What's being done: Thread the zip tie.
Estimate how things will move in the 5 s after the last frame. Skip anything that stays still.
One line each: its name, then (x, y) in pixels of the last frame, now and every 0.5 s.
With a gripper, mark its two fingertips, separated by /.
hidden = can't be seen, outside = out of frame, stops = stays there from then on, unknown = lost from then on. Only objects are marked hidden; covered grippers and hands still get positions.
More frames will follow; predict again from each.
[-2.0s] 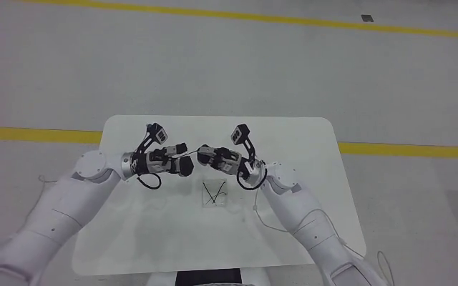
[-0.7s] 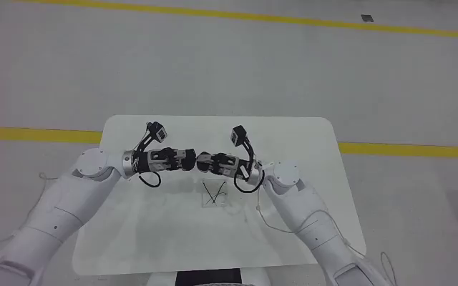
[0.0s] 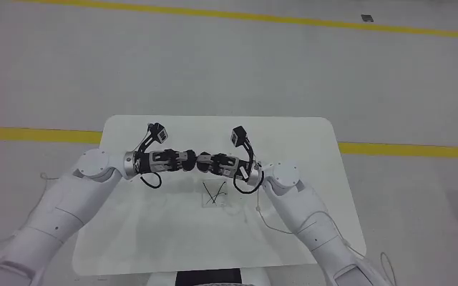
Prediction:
black zip tie: (185, 159) (185, 160) (184, 160) (182, 159) (178, 158) (166, 156) (163, 161) (164, 165) stops
left gripper: (195, 157)/(195, 160) (195, 157)/(195, 160) (194, 158)/(194, 161) (192, 157)/(192, 160) (188, 155)/(188, 158) (177, 153)/(177, 156) (173, 158)/(173, 161) (174, 163)/(174, 165) stops
right gripper: (197, 158)/(197, 161) (200, 155)/(199, 162) (202, 152)/(202, 163) (206, 149)/(205, 164) (211, 145)/(210, 165) (213, 144)/(210, 165) (213, 144)/(210, 165) (213, 144)/(210, 165) (213, 144)/(210, 165) (212, 147)/(211, 166) (207, 161)/(213, 173)

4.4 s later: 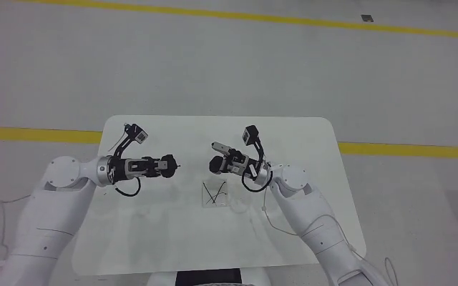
right gripper: (213, 144)/(210, 165) (208, 158)/(212, 171) (204, 172)/(215, 178) (200, 181)/(215, 182) (197, 186)/(213, 186) (194, 192)/(212, 189) (197, 193)/(215, 190) (205, 193)/(221, 189) (204, 198)/(220, 190) stops

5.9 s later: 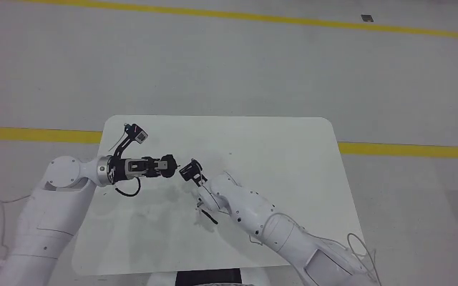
right gripper: (201, 197)/(215, 188) (202, 196)/(215, 187) (202, 196)/(215, 187) (202, 195)/(215, 187) (203, 195)/(213, 188) (204, 193)/(210, 190) (206, 191)/(208, 190) (205, 191)/(207, 189) (204, 190)/(206, 188) (203, 188)/(205, 187) (201, 186)/(204, 185)

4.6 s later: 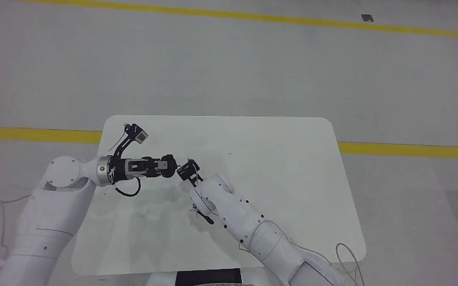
right gripper: (203, 188)/(205, 187) (201, 186)/(203, 184) (200, 184)/(203, 183) (202, 180)/(204, 179) (205, 177)/(207, 176) (205, 175)/(207, 174) (205, 176)/(207, 175) stops

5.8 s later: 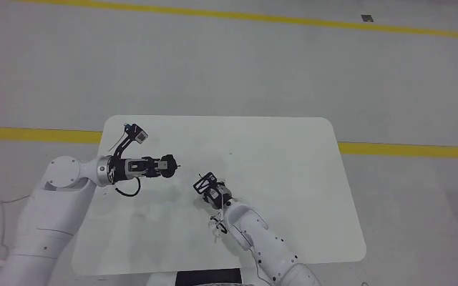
black zip tie: (166, 167) (166, 167) (166, 167) (166, 167) (166, 167) (166, 167) (166, 167) (167, 171) (166, 174) (164, 176) (164, 178)
black zip tie: (205, 184) (204, 184) (207, 175) (210, 169) (197, 171) (192, 170) (185, 163) (185, 164) (184, 167) (182, 171) (183, 172)
left gripper: (176, 164)/(176, 167) (176, 164)/(176, 167) (176, 164)/(176, 167) (176, 164)/(176, 167) (176, 164)/(176, 167) (176, 164)/(176, 167) (176, 164)/(176, 167) (177, 170)/(177, 172) (176, 173)/(176, 176) (174, 175)/(174, 178) (174, 177)/(174, 180)
right gripper: (202, 181)/(204, 179) (201, 182)/(203, 180) (206, 172)/(208, 169) (210, 169)/(212, 167) (196, 171)/(199, 169) (192, 170)/(194, 168) (185, 163)/(187, 161) (185, 163)/(187, 161) (183, 166)/(185, 164) (181, 171)/(183, 169) (182, 172)/(184, 170)

